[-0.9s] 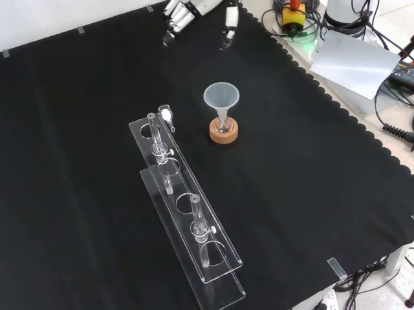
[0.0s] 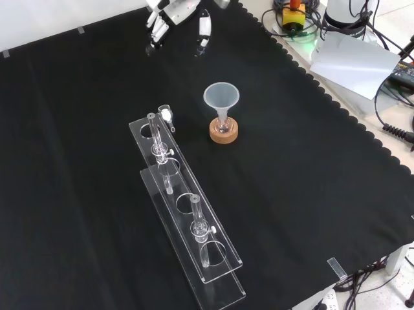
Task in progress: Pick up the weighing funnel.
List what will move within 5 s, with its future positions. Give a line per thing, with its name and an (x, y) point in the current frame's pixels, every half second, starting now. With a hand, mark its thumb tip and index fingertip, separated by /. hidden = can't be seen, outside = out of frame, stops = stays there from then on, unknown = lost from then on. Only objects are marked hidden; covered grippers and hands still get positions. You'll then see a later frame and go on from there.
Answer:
white robot hand: (197, 56)/(149, 54) (190, 80)/(146, 80) (186, 98)/(145, 99) (185, 104)/(146, 106) (185, 108)/(147, 110) (183, 111)/(148, 112) (181, 114)/(148, 113) (180, 114)/(149, 113) (179, 114)/(151, 113) (177, 114)/(158, 112) (175, 115)/(160, 113)

